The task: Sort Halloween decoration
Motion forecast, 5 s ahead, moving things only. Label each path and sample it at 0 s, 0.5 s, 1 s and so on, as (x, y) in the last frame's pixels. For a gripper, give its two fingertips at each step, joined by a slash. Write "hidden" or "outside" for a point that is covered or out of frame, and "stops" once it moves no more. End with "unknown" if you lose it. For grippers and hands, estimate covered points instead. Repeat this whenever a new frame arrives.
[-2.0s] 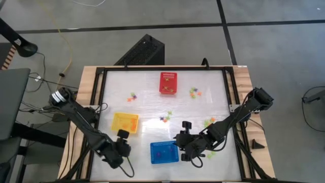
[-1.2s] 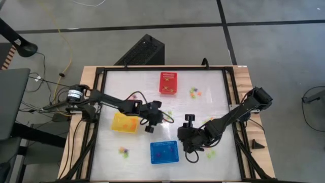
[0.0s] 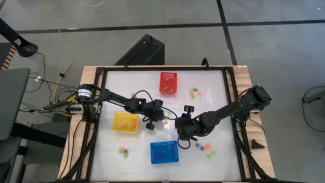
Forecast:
purple toy spider: hidden (161, 129) (159, 147) (160, 150) stops
green toy spider: (170, 113) (170, 113) (170, 113) (170, 113) (170, 113) (170, 113) hidden hidden hidden hidden (168, 85)
robot's left gripper: (160, 118)/(160, 118) (160, 124)/(160, 124) (158, 148)/(158, 148) (159, 149)/(159, 150) (165, 134)/(163, 139) (171, 111)/(170, 116) (174, 111)/(173, 115) (170, 114)/(170, 116) (173, 111)/(173, 111) (172, 90)/(172, 90) (171, 81)/(172, 83)

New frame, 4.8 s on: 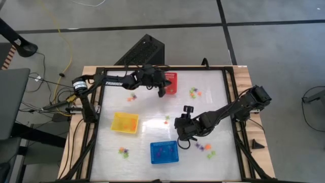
green toy spider: (170, 83) (165, 87) stops
robot's left gripper: (172, 82)/(172, 83) (167, 80)/(168, 84) (139, 88)/(140, 92) (133, 92)/(134, 96) (134, 92)/(135, 95) (134, 93)/(134, 93) (138, 92)/(138, 92) (145, 96)/(145, 96) (142, 94)/(143, 98) (141, 94)/(143, 98) (145, 98)/(145, 98)

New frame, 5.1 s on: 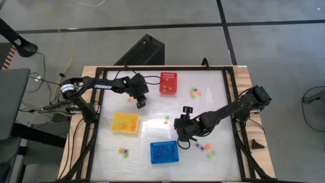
robot's left gripper: (147, 99)/(147, 99) (161, 87)/(161, 87) (168, 82)/(168, 82) (166, 82)/(167, 85) (155, 97)/(155, 100) (166, 117)/(166, 121) (168, 121)/(167, 125) (168, 121)/(166, 126) (165, 123)/(165, 124) (166, 120)/(166, 120) (147, 117)/(147, 117)

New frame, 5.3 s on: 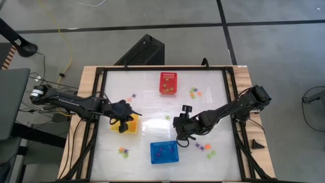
robot's left gripper: (134, 119)/(134, 119) (133, 119)/(134, 120) (139, 121)/(138, 124) (159, 120)/(159, 124) (162, 116)/(162, 120) (152, 114)/(151, 118) stops
robot's right gripper: (175, 123)/(176, 119) (175, 122)/(176, 118) (175, 122)/(176, 118) (188, 122)/(189, 118) (202, 124)/(204, 120) (205, 123)/(208, 121) (205, 123)/(209, 122) (205, 124)/(206, 123) (195, 119)/(195, 119) (195, 120)/(198, 118) (197, 121)/(202, 117)

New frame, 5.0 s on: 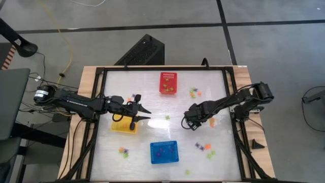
robot's right gripper: (197, 121)/(202, 117) (198, 122)/(202, 117) (199, 121)/(201, 119) (192, 119)/(194, 117) (198, 120)/(201, 117) (197, 122)/(201, 117) (198, 121)/(200, 118) (198, 121)/(200, 119) (197, 122)/(199, 120) (195, 121)/(197, 119) (188, 119)/(190, 117)

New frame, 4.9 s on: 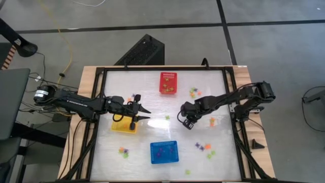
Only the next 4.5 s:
robot's right gripper: (188, 119)/(190, 117) (193, 121)/(195, 120) (193, 122)/(195, 120) (193, 121)/(195, 119) (191, 123)/(197, 117) (193, 124)/(198, 118) (192, 124)/(198, 118) (193, 123)/(195, 121) (193, 122)/(194, 121) (189, 120)/(189, 120)

